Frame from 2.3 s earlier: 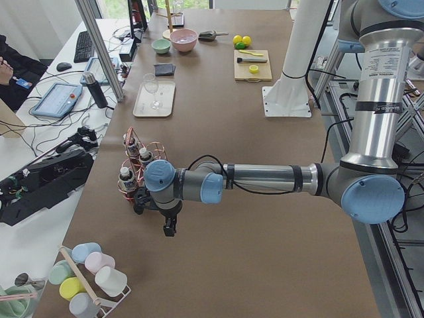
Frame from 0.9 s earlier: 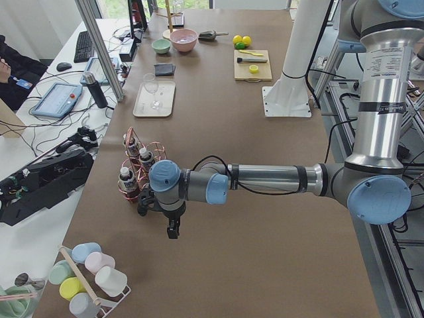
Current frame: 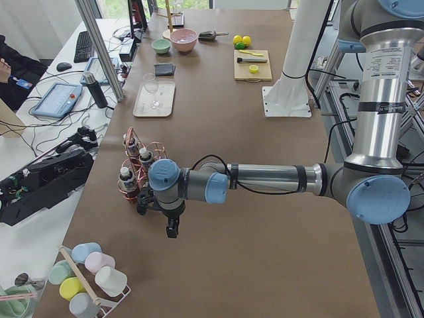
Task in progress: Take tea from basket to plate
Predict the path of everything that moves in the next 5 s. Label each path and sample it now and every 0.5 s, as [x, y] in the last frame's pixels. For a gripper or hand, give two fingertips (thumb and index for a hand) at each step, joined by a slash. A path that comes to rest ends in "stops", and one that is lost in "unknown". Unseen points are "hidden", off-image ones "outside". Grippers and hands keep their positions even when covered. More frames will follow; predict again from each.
robot's left gripper: [175, 233]/[179, 210] [175, 233]/[179, 210] [175, 233]/[179, 209] [174, 232]/[178, 209] [174, 232]/[178, 209] [174, 232]/[178, 209] [174, 231]/[178, 208] [174, 227]/[178, 204] [168, 219]/[173, 196] [150, 200]/[161, 180] [121, 169]/[143, 156]

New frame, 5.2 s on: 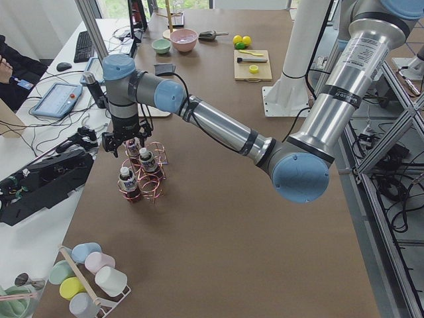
copper wire basket: [142, 168] [142, 168] [142, 168] [142, 168] [143, 168] [146, 165] [163, 144] [181, 123] [194, 107] [203, 97] [211, 87]
tea bottle with white cap: [134, 150] [134, 150] [134, 150] [134, 150] [134, 151] [136, 148] [152, 128] [168, 109] [180, 94] [189, 86] [198, 77]
tea bottle with white cap: [130, 184] [130, 184] [130, 184] [130, 184] [130, 184] [134, 182] [151, 161] [169, 140] [183, 124] [193, 113] [203, 102]
tea bottle with white cap: [151, 164] [151, 164] [151, 164] [151, 164] [151, 164] [155, 161] [172, 141] [189, 121] [202, 106] [210, 96] [218, 85]
robot's left gripper: [117, 156]/[141, 147] [122, 134]/[145, 129] [119, 131]/[142, 127] [121, 139]/[143, 136] [123, 141]/[140, 139] [129, 139]/[135, 138] [149, 109]/[155, 108] [170, 83]/[176, 82] [190, 70]/[195, 69] [203, 61]/[208, 59] [208, 54]/[212, 52]

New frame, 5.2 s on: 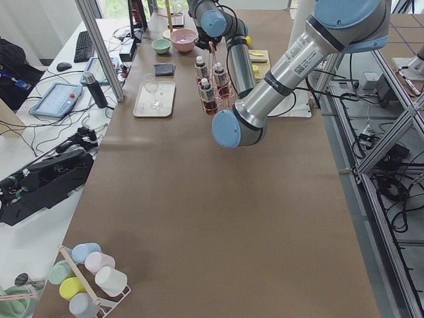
tea bottle with white cap: [202, 74] [203, 75] [205, 76] [205, 77] [206, 77] [206, 78] [205, 76] [201, 69] [198, 62] [187, 59] [173, 59]
person's hand: outside outside outside [16, 79]/[14, 84] [22, 78]/[21, 83] [28, 77]/[29, 83] [31, 76]/[34, 82] stops
robot's right gripper: [217, 3]/outside [210, 14]/[215, 9] [206, 32]/[212, 25] [204, 41]/[211, 35] [199, 56]/[207, 50] [201, 63]/[209, 57] [203, 65]/[210, 61] [205, 65]/[208, 63] [196, 51]/[199, 49] [182, 35]/[186, 34] [167, 43]/[171, 41]

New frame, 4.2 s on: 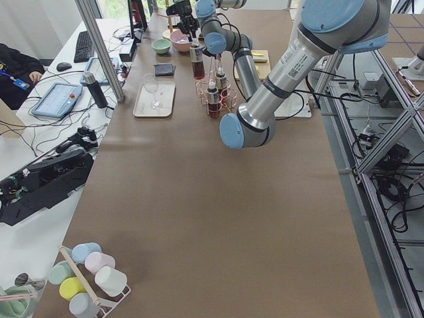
copper wire basket: [217, 87] [214, 82] [211, 79] [200, 88] [178, 111] [156, 133] [144, 151] [146, 157] [140, 161] [133, 164] [133, 163]
tea bottle with white cap: [197, 60] [183, 59] [170, 61] [164, 75] stops
tea bottle with white cap: [213, 100] [209, 96] [205, 94] [196, 103] [173, 127] [150, 151] [136, 169] [134, 175] [125, 177] [117, 179] [115, 178]
tea bottle with white cap: [222, 85] [220, 81] [217, 77] [206, 83] [185, 106] [165, 129] [154, 146] [155, 151] [149, 157] [142, 162] [141, 161]
person's hand: [31, 76]/[34, 83] [31, 76]/[34, 83] [32, 76]/[34, 83] [32, 76]/[34, 83] [28, 75]/[30, 82] [24, 75]/[26, 81] [16, 71]/[16, 76] [7, 65]/[1, 69] [7, 67]/[1, 71] [7, 69]/[1, 73] [6, 69]/[1, 68]
robot's left gripper: [215, 59]/[219, 57] [215, 59]/[219, 57] [211, 52]/[215, 50] [193, 56]/[197, 54] [172, 72]/[177, 70] [147, 101]/[152, 98] [132, 122]/[138, 121] [118, 135]/[124, 135] [109, 142]/[115, 142] [105, 144]/[112, 144] [96, 142]/[120, 142]
robot's right gripper: [191, 44]/[195, 42] [176, 35]/[180, 35] [165, 47]/[169, 46] [161, 62]/[164, 60] [159, 64]/[164, 60] [163, 53]/[169, 48] [181, 35]/[185, 30] [204, 11]/[203, 6] [220, 1]/outside stops

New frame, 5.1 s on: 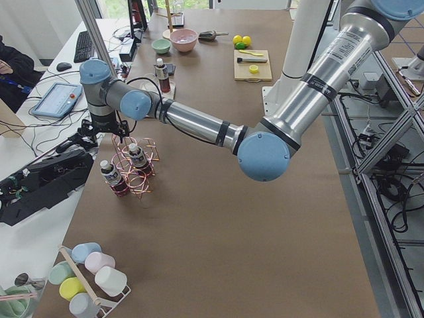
robot's left gripper: [96, 142]/[120, 142] [94, 156]/[120, 154] [96, 177]/[119, 164] [119, 201]/[124, 178] [141, 218]/[140, 193] [146, 229]/[148, 205] [153, 226]/[154, 204] [154, 217]/[156, 195] [167, 224]/[170, 201] [176, 233]/[178, 209] [185, 238]/[185, 214]

